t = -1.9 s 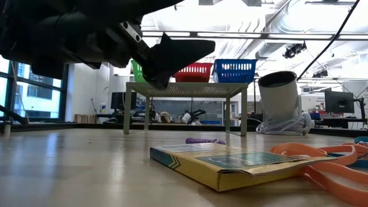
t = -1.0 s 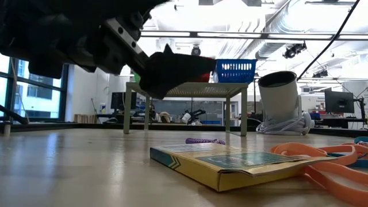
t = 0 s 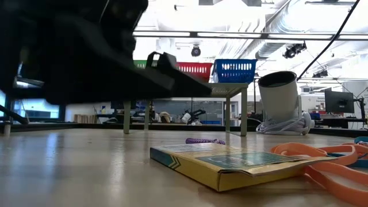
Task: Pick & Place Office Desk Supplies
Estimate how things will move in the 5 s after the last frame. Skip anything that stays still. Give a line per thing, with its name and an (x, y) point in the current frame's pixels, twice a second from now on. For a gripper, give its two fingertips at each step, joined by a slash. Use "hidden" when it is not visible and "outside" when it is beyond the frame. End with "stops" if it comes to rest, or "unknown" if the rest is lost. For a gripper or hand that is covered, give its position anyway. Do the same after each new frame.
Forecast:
yellow Crayola crayon box: (233, 163) (233, 163) (233, 163) (233, 163) (233, 163) (234, 163) (235, 163) (244, 163) (259, 162) (262, 163) (266, 163)
large orange rubber bands: (325, 167) (325, 167) (325, 167) (325, 167) (325, 167) (325, 167) (325, 167) (327, 165) (331, 162) stops
robot's left gripper: (212, 72)/(173, 63) (199, 86)/(138, 132) (197, 118)/(155, 147) (201, 128)/(165, 157) (200, 128)/(167, 152) (171, 168)/(122, 196) (177, 154)/(131, 175) (171, 160)/(139, 181) (162, 161)/(160, 163) (163, 154)/(163, 154) (163, 153)/(163, 153)
robot's right gripper: outside outside outside outside outside outside outside outside outside outside/(367, 54) outside

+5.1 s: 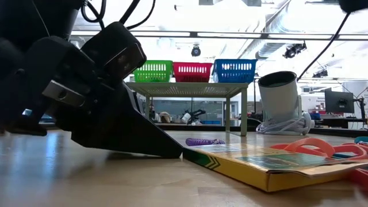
yellow Crayola crayon box: (266, 163) (268, 166) (269, 167) (269, 167) (269, 167) (269, 167) (269, 167) (269, 167) (269, 167) (251, 162) (237, 159)
robot's left gripper: (164, 153)/(164, 153) (154, 155)/(154, 155) (154, 154)/(154, 154) (149, 154)/(149, 154) (138, 157)/(138, 157) (139, 157)/(139, 157) (137, 157)/(137, 157) (137, 157)/(137, 157) (132, 156)/(132, 156) stops
robot's right gripper: outside outside outside outside outside outside/(363, 17) outside/(323, 106) outside/(318, 118) outside/(264, 156) (278, 163)/(247, 121) (278, 162)/(255, 131)

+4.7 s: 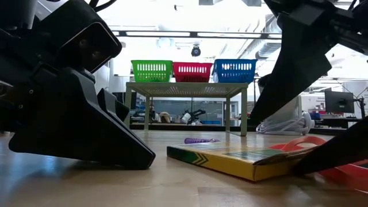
yellow Crayola crayon box: (239, 159) (237, 158) (243, 135) (254, 99) (274, 75) (299, 60) (259, 7) (231, 38) (207, 48) (203, 51) (204, 52)
robot's left gripper: (130, 157)/(130, 157) (131, 157)/(131, 157) (133, 143)/(133, 143) (146, 124)/(146, 124) (150, 91)/(133, 67) (168, 79)/(103, 22) (211, 38)/(191, 12) (203, 31)/(186, 16) (208, 48)/(200, 37) (210, 50)/(203, 39) (210, 48)/(203, 42)
robot's right gripper: (275, 160)/(247, 119) (282, 162)/(273, 151) (295, 157)/(295, 157) (282, 69)/(282, 69) (280, 55)/(280, 55) outside outside (238, 1)/(238, 1) (210, 12)/(210, 12) (207, 16)/(207, 16) (206, 17)/(206, 17)

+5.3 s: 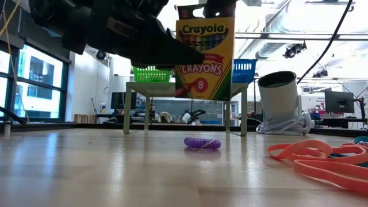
yellow Crayola crayon box: (205, 52) (202, 55) (204, 36) (206, 17) (205, 17) (198, 44) (189, 51) hidden hidden hidden hidden
robot's left gripper: (207, 46)/(205, 44) (205, 45)/(204, 44) (203, 45)/(203, 44) outside (206, 9)/(207, 8) (198, 35)/(199, 33) (190, 41)/(192, 39) (187, 45)/(192, 40) (196, 36)/(202, 25) outside outside
robot's right gripper: (206, 17)/(206, 17) (206, 19)/(207, 19) outside/(260, 1) outside outside outside outside outside outside outside outside

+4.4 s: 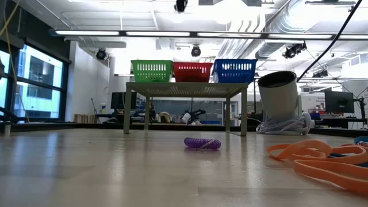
robot's left gripper: outside outside outside (119, 50)/(109, 39) (54, 56)/(39, 46) outside outside outside outside outside outside
robot's right gripper: outside outside (258, 35)/(264, 33) (274, 67)/(278, 61) (272, 66)/(276, 60) (273, 66)/(276, 60) (274, 67)/(275, 59) (269, 65)/(268, 55) (269, 63)/(267, 53) (272, 62)/(269, 51) (272, 62)/(269, 52)

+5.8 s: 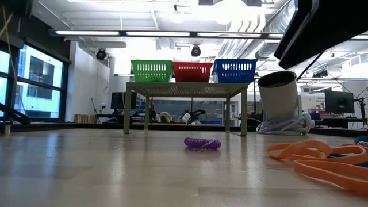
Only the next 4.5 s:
robot's left gripper: outside (135, 5)/(135, 4) outside outside outside outside outside outside outside outside
robot's right gripper: (278, 65)/(274, 56) (263, 37)/(261, 33) outside outside outside outside outside outside outside outside

